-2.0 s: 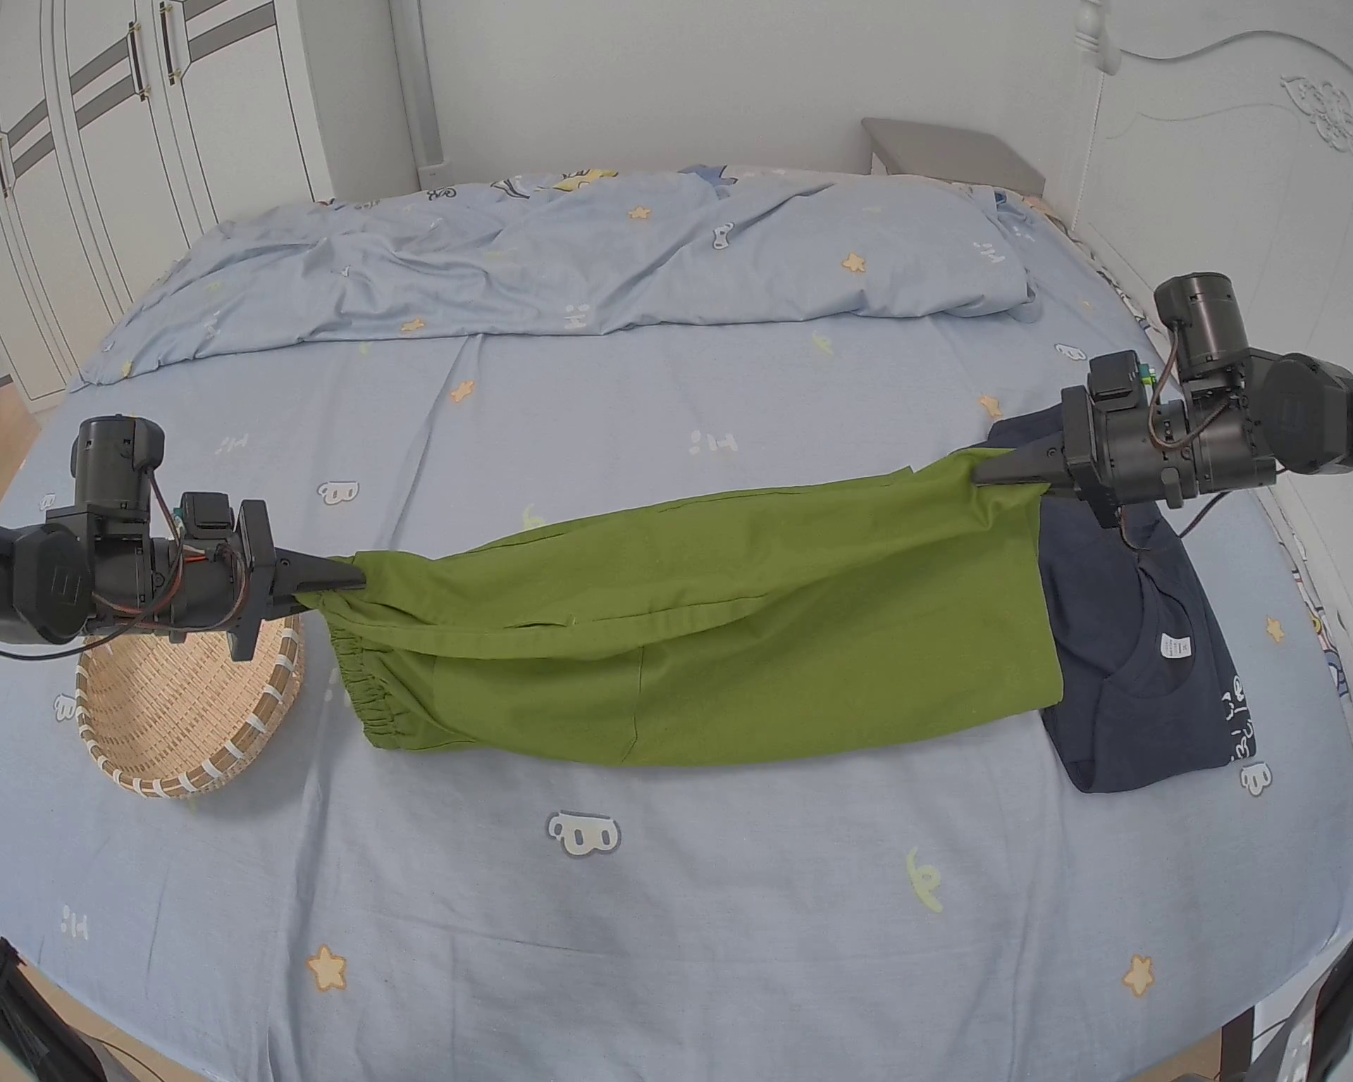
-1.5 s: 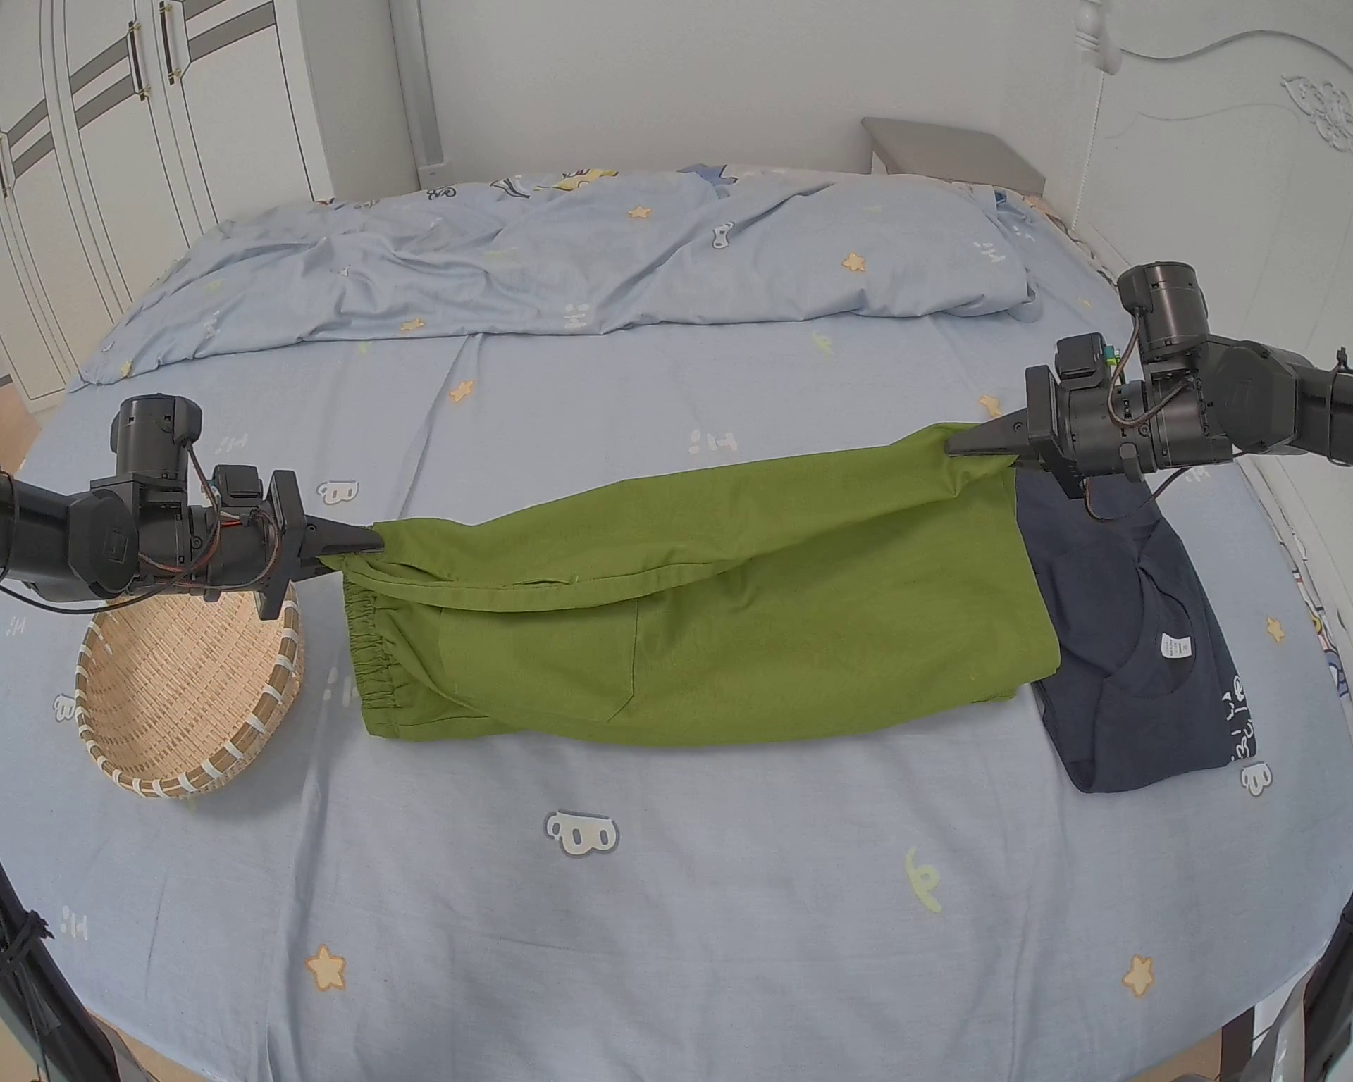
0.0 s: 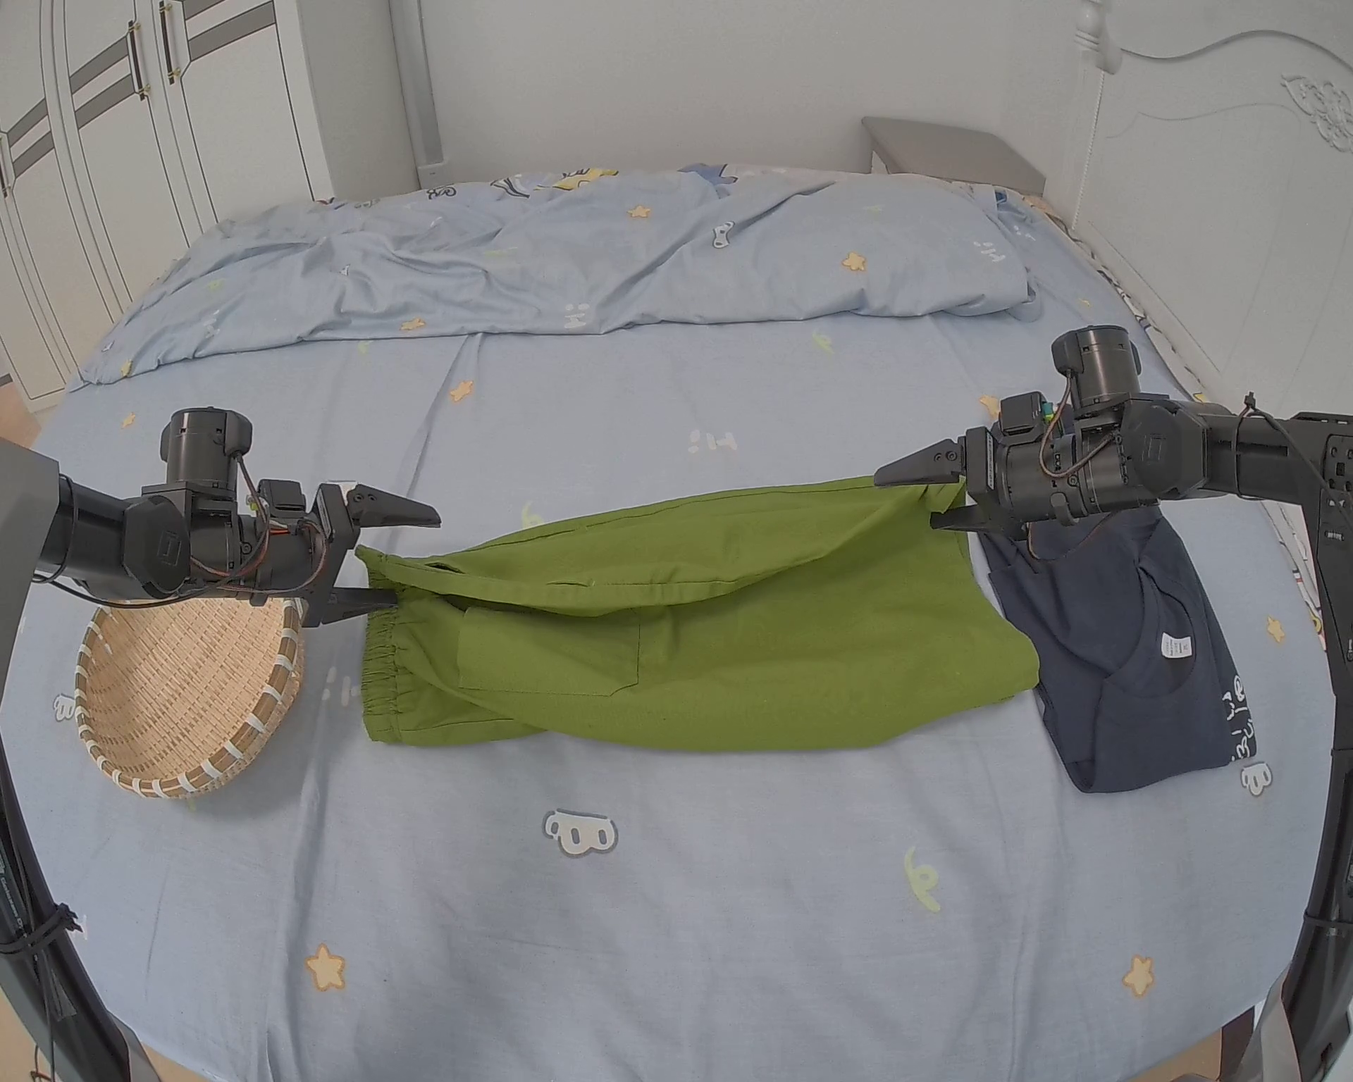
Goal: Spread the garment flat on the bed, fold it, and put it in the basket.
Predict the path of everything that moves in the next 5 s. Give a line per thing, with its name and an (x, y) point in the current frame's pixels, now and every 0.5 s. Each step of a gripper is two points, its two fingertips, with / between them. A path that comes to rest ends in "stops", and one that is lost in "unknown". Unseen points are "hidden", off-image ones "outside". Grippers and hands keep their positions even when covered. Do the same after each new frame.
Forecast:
green shorts: (702, 621) (696, 618) (689, 612) (687, 611) (687, 611) (687, 611) (687, 611) (687, 611) (686, 613) (661, 618) (644, 619)
robot's left gripper: (390, 590)/(428, 514) (424, 544)/(462, 461) (427, 506)/(463, 425) (427, 494)/(458, 410) (403, 573)/(443, 489) (357, 644)/(400, 578) (367, 645)/(412, 584) (398, 661)/(447, 610) (421, 660)/(449, 629) (410, 652)/(415, 642) (376, 628)/(382, 618)
robot's right gripper: (874, 482)/(927, 521) (871, 487)/(925, 526) (880, 506)/(933, 544) (862, 538)/(918, 574) (847, 618)/(903, 645) (844, 656)/(896, 676) (881, 643)/(929, 669) (877, 645)/(926, 671) (880, 638)/(928, 665) (916, 590)/(960, 621) (914, 614)/(961, 647)

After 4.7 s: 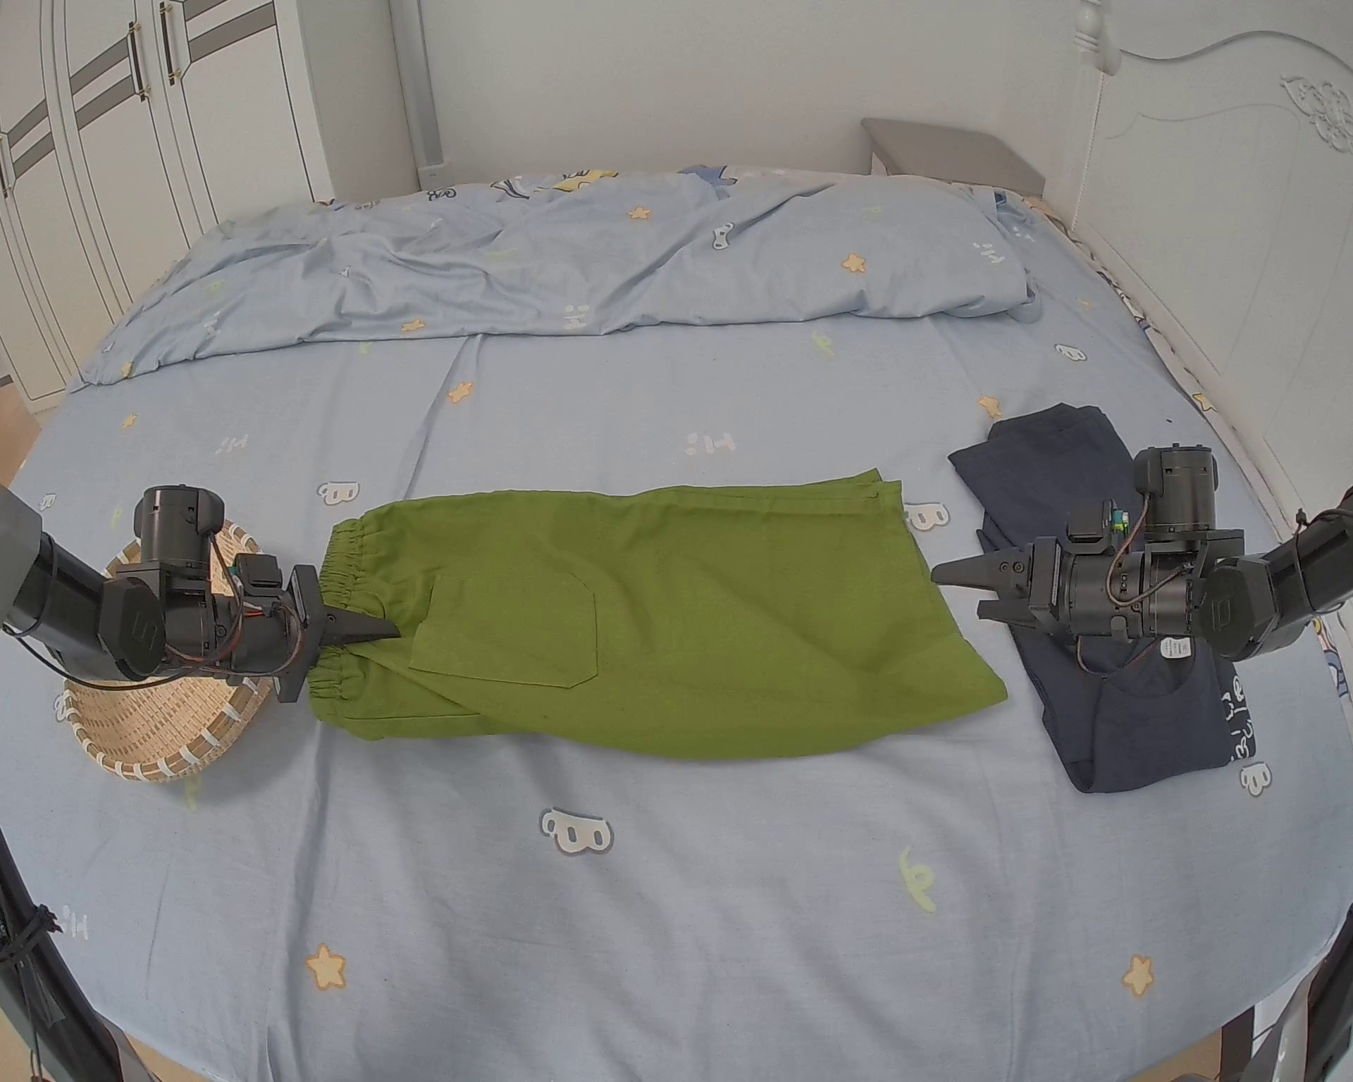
green shorts: (647, 619) (643, 619) (644, 622) (645, 626) (657, 678) (662, 784) (646, 854) (619, 876) (591, 885) (564, 874) (553, 862)
robot's left gripper: (382, 636)/(388, 625) (376, 627)/(382, 617) (380, 631)/(386, 622) (379, 633)/(385, 623) (375, 685)/(381, 675) (349, 801)/(357, 795) (326, 897)/(333, 895) (302, 900)/(310, 899) (246, 847)/(257, 848) (222, 807)/(233, 810) (237, 782)/(250, 787)
robot's right gripper: (928, 578)/(972, 610) (907, 639)/(955, 672) (885, 667)/(936, 698) (920, 684)/(924, 688) (956, 669)/(961, 673) (997, 848)/(1002, 849) (1001, 927)/(1005, 926) (990, 886)/(1029, 883) (1042, 695)/(1070, 717) (1058, 676)/(1083, 698) (1056, 677)/(1085, 698)

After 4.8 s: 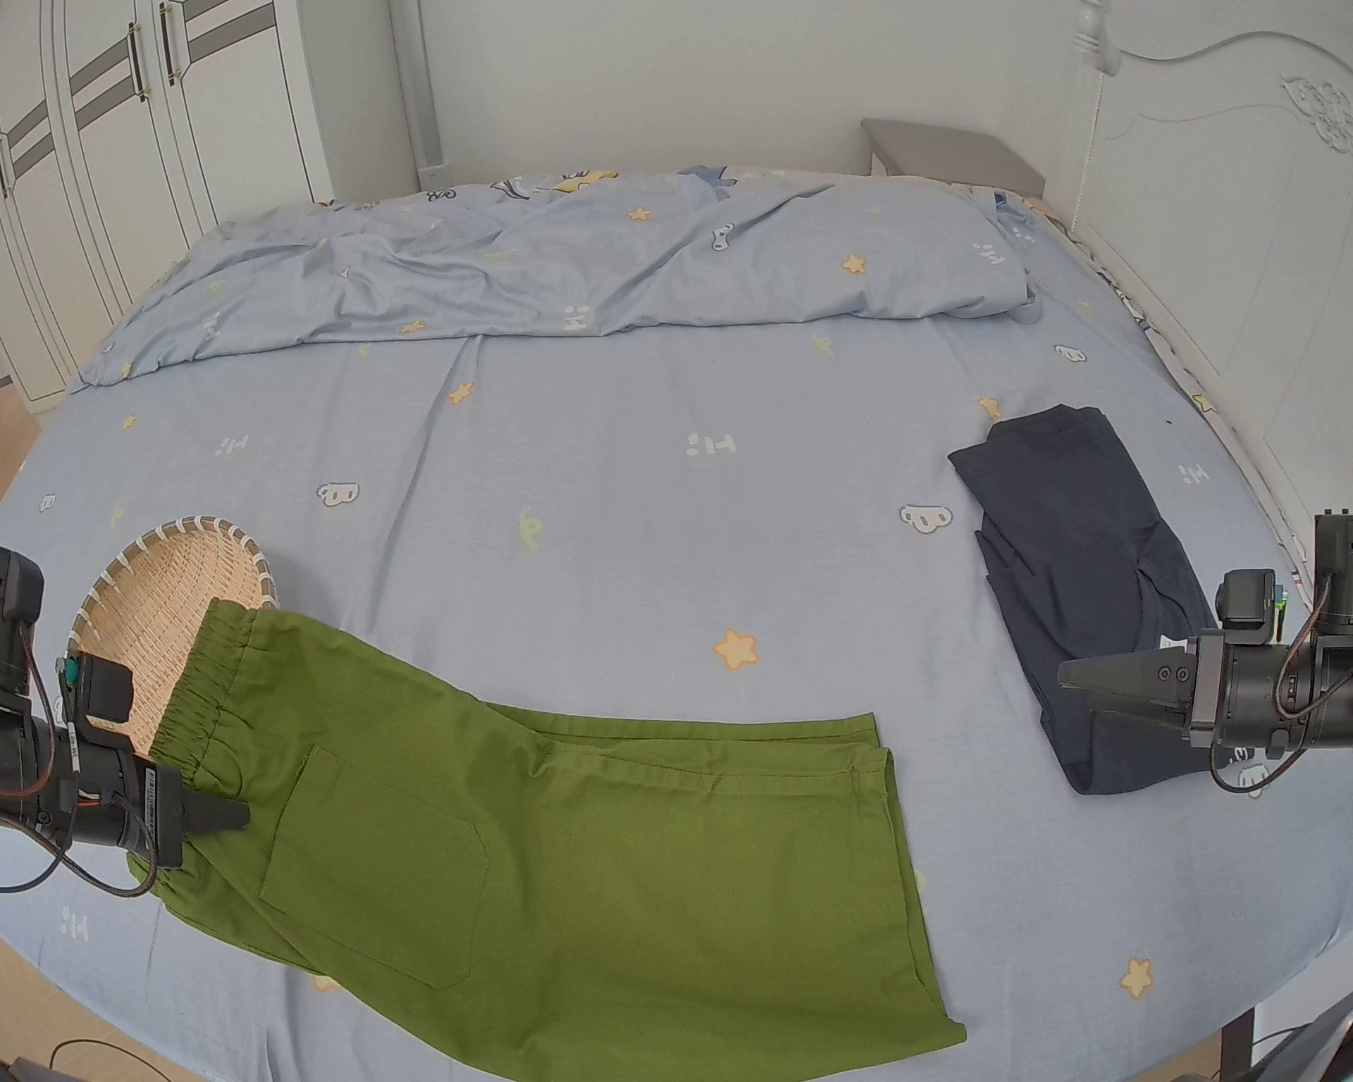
green shorts: (552, 866) (556, 856) (634, 856) (703, 874) (739, 891) (746, 898) stops
robot's left gripper: (226, 795)/(239, 800) (266, 755)/(280, 761) (442, 758)/(461, 765) (648, 797)/(672, 805) (777, 870)/(802, 878) (806, 889)/(890, 909) (767, 850)/(920, 857) (528, 820)/(628, 796) (521, 892)/(608, 885) (598, 918)/(684, 915) (674, 922)/(707, 919)
robot's right gripper: (1056, 675)/(1085, 697) (1056, 677)/(1085, 698) (1054, 677)/(1084, 698) (1046, 684)/(1079, 706) (1039, 692)/(1073, 714) (1038, 694)/(1073, 716) (1023, 709)/(1057, 728) (898, 857)/(938, 840) (820, 996)/(883, 957) (840, 991)/(904, 960) (847, 982)/(910, 955)

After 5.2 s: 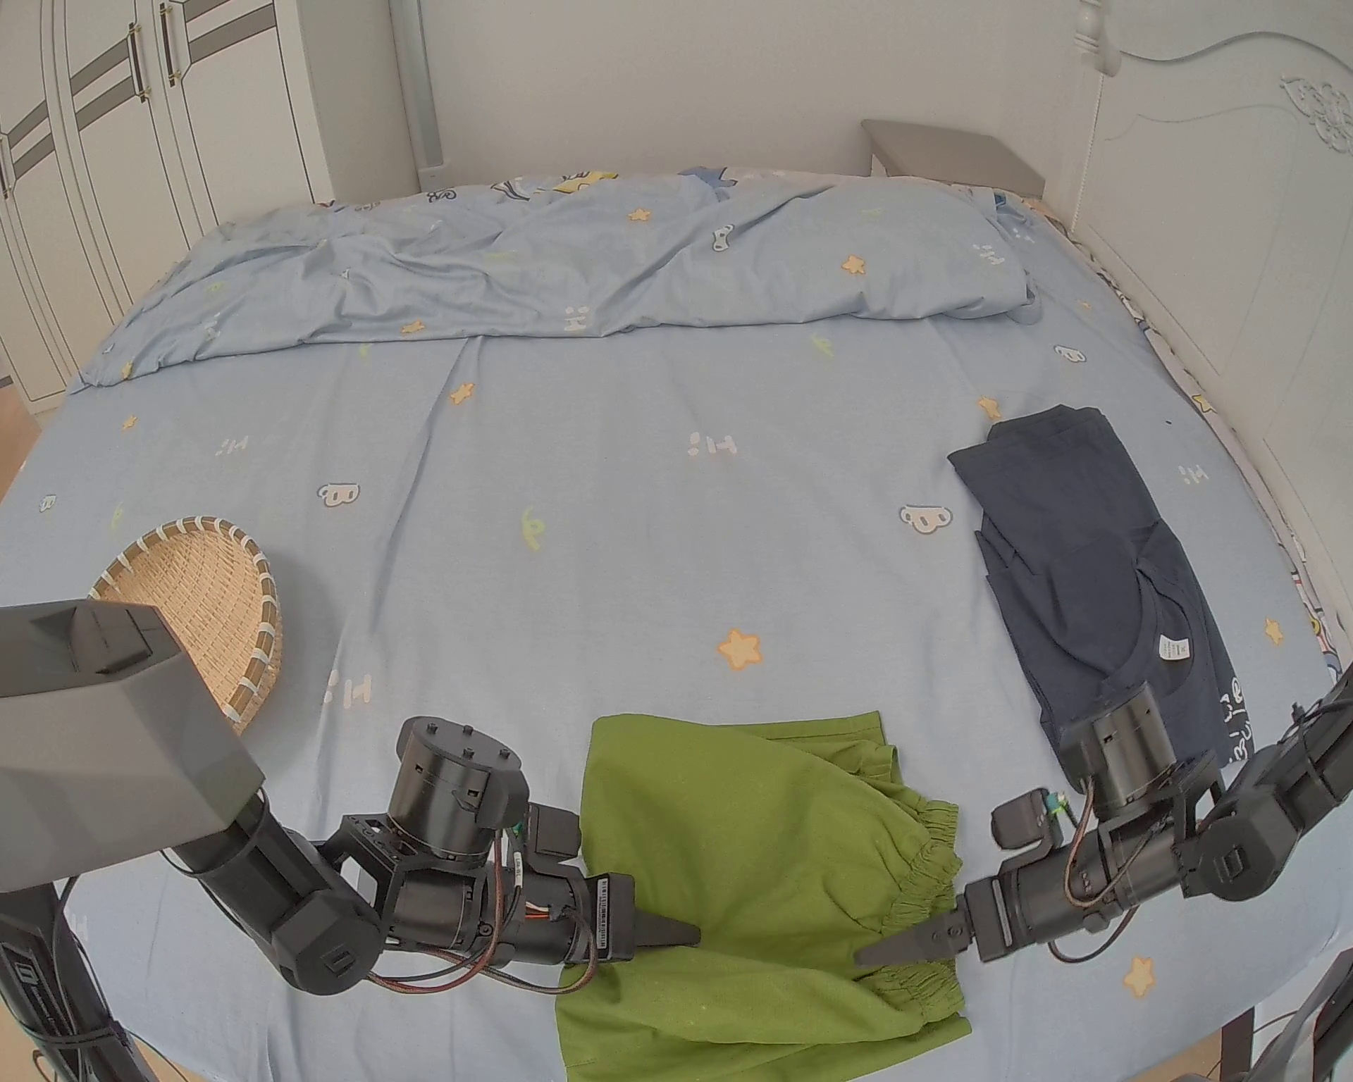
green shorts: (755, 902) (661, 840) (577, 788) (541, 739) (532, 689) (524, 638) (360, 534) (298, 581) (294, 657) stops
woven wicker basket: (171, 649) (171, 649) (179, 650) (211, 660) (257, 674) (302, 689) stops
robot's left gripper: (681, 927)/(691, 926) (607, 874)/(617, 870) (522, 765)/(531, 761) (506, 738)/(516, 734) (504, 733)/(514, 730) (489, 606)/(498, 603) (286, 434)/(294, 429) (227, 560)/(234, 555) (246, 716)/(254, 710) (229, 726)/(290, 681) (140, 679)/(225, 642)
robot's right gripper: (855, 953)/(918, 932) (961, 701)/(1012, 729) (1003, 642)/(1046, 679) (1002, 645)/(1044, 680) (1007, 645)/(1049, 680) (1018, 636)/(1057, 671) (1019, 633)/(1059, 668) (1017, 637)/(1056, 672) (1009, 651)/(1048, 683) (1008, 652)/(1047, 684) (1039, 636)/(1073, 660)

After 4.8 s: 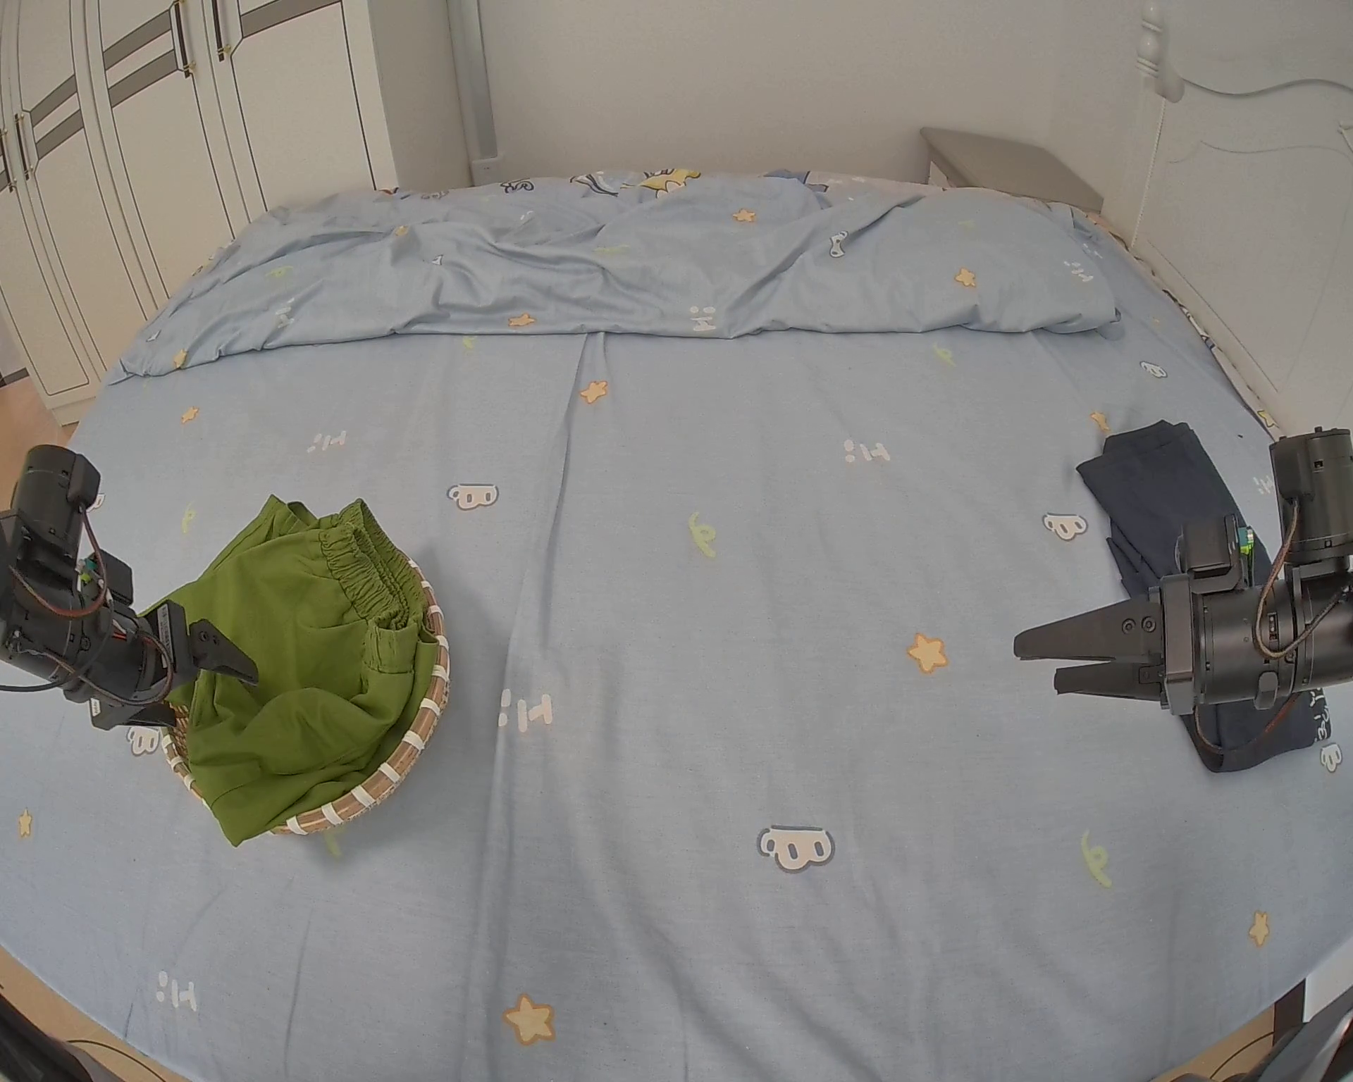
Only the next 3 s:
robot's left gripper: (171, 709)/(248, 666) (99, 657)/(189, 627) outside/(47, 771) (67, 904)/(141, 945) (59, 906)/(152, 957) stops
robot's right gripper: (1013, 647)/(1051, 679) (1143, 696)/(1158, 666) (1290, 896)/(1296, 791) (1285, 995)/(1311, 879) (1262, 923)/(1328, 858) (1281, 899)/(1344, 863) (1283, 896)/(1352, 852)

